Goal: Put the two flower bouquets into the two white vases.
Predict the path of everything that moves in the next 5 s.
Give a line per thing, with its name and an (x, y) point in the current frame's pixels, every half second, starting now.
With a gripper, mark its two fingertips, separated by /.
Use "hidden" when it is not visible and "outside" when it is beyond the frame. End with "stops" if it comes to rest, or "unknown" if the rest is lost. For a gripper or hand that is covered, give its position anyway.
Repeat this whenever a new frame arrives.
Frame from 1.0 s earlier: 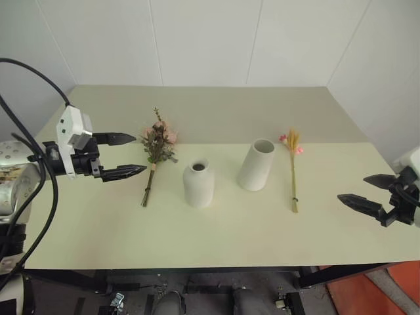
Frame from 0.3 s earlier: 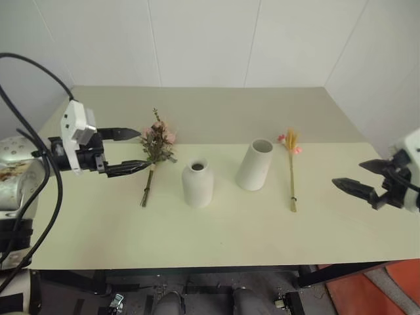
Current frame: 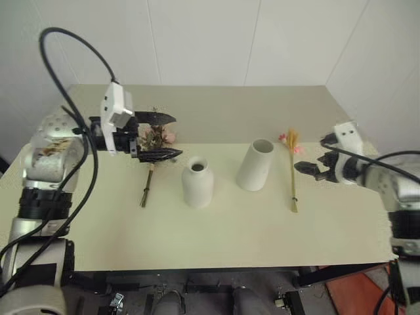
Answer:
pink rose bouquet: (156, 154) (156, 154) (156, 154) (156, 154) (156, 154) (156, 154) (156, 154) (156, 154) (161, 153) (159, 74) (187, 52)
yellow wheat bouquet with pink flowers: (292, 166) (292, 166) (290, 163) (341, 31) (307, 50) (268, 87) (252, 109) (253, 109) (256, 110) stops
left gripper: (177, 120)/(183, 152) (179, 129)/(184, 159) (178, 129)/(184, 159) (169, 129)/(177, 159) (164, 129)/(174, 160) (162, 128)/(172, 159) (160, 136)/(169, 160) (157, 159)/(165, 167) (160, 165)/(164, 168) (167, 95)/(170, 98) (196, 73)/(199, 75)
right gripper: (294, 166)/(318, 159) (284, 175)/(304, 164) (287, 169)/(293, 165) (329, 39)/(333, 41) (293, 72)/(297, 73) (271, 87)/(287, 89) (262, 107)/(288, 101) (262, 165)/(283, 143) (264, 175)/(284, 152) (263, 178)/(285, 157) (263, 179)/(286, 160)

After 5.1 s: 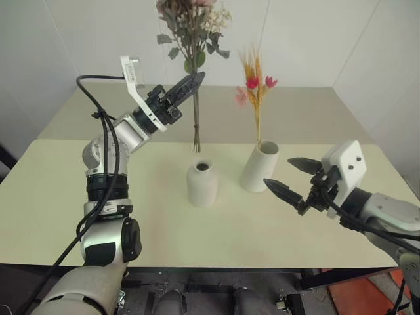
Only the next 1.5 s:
pink rose bouquet: (194, 51) (215, 66) (196, 99) (181, 127)
left gripper: (203, 72)/(205, 74) (219, 100)/(220, 102) (195, 124)/(201, 132) (165, 142)/(170, 163)
right gripper: (263, 179)/(287, 160) (266, 175)/(291, 157) (270, 176)/(295, 157) (276, 180)/(301, 160)

